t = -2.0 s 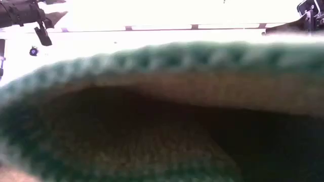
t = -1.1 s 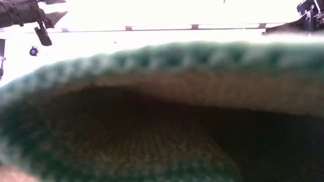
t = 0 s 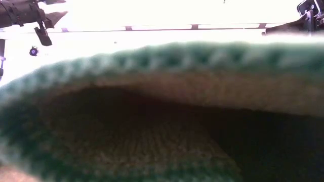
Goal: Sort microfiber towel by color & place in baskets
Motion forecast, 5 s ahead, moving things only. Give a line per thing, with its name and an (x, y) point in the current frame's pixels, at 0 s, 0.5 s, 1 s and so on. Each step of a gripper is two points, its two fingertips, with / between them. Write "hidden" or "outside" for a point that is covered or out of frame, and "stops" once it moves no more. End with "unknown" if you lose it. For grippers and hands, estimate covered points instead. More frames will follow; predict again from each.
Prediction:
robot's left gripper: (67, 9)/(65, 1) (67, 9)/(65, 1) (67, 9)/(65, 1) (67, 9)/(65, 1) (70, 10)/(69, 2) (74, 5)/outside (76, 24)/(69, 16) (77, 28)/(71, 23) (76, 28)/(70, 22) stops

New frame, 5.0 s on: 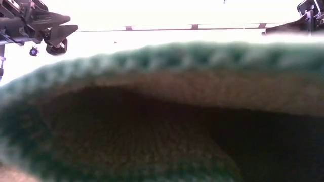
robot's left gripper: (76, 26)/(71, 19) (76, 23)/(70, 16) (75, 37)/(69, 31) (79, 38)/(75, 32) (79, 27)/(74, 19) (81, 28)/(78, 20) (78, 11)/(74, 2) outside outside (52, 29)/(49, 20) (35, 41)/(31, 30)
robot's right gripper: (266, 39)/(263, 41) (266, 39)/(263, 41) (266, 39)/(263, 41) (266, 39)/(263, 41) (266, 39)/(263, 41) (265, 36)/(263, 38) (260, 14)/(258, 18) (247, 13)/(247, 16) (255, 23)/(257, 25) (253, 34)/(255, 35) (253, 36)/(255, 37)

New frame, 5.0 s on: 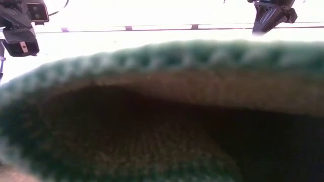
robot's left gripper: (35, 41)/(31, 30) (32, 50)/(30, 40) (36, 81)/(36, 74) (29, 65)/(28, 57) (14, 49)/(11, 38) (17, 39)/(12, 26) (2, 57)/outside outside outside outside outside
robot's right gripper: (253, 36)/(255, 37) (253, 39)/(254, 39) (253, 39)/(254, 39) (253, 39)/(254, 39) (254, 39)/(255, 40) (255, 39)/(256, 40) (255, 39)/(256, 40) (256, 39)/(257, 40) (263, 41)/(264, 42) (267, 42)/(267, 43) (267, 42)/(267, 43)

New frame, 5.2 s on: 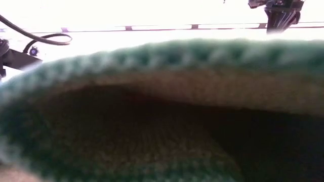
orange towel with green trim: hidden hidden hidden hidden (71, 36) (72, 38) (74, 41) (75, 44) hidden hidden hidden
robot's left gripper: outside outside outside (24, 77)/(24, 77) (65, 23)/(65, 23) (89, 6)/(89, 6) outside (83, 15)/(83, 15) (78, 15)/(82, 15) (103, 17)/(105, 15) (130, 30)/(133, 26)

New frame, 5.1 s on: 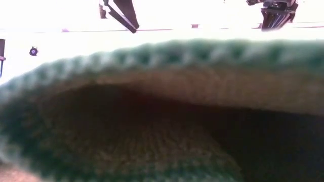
robot's left gripper: (136, 32)/(139, 29) (156, 60)/(161, 58) (156, 52)/(161, 48) (156, 52)/(161, 48) (157, 65)/(166, 61) (157, 82)/(170, 79) (156, 92)/(171, 90) (161, 89)/(177, 86) (161, 94)/(177, 91) (159, 117)/(176, 111) (178, 97)/(185, 94)

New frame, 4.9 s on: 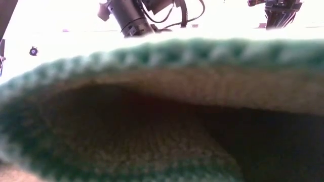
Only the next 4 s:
orange towel with green trim: hidden hidden (160, 36) (158, 27) (128, 28) (99, 29) (80, 36) (74, 38) (72, 38)
robot's left gripper: (175, 101)/(185, 96) (180, 94)/(181, 94) (169, 29)/(169, 29) outside outside outside (83, 16)/(83, 16) (77, 20)/(80, 21) (75, 19)/(82, 20)
robot's right gripper: (265, 42)/(265, 42) (265, 42)/(265, 42) (261, 41)/(261, 42) (259, 41)/(259, 41) (258, 41)/(258, 41) stops

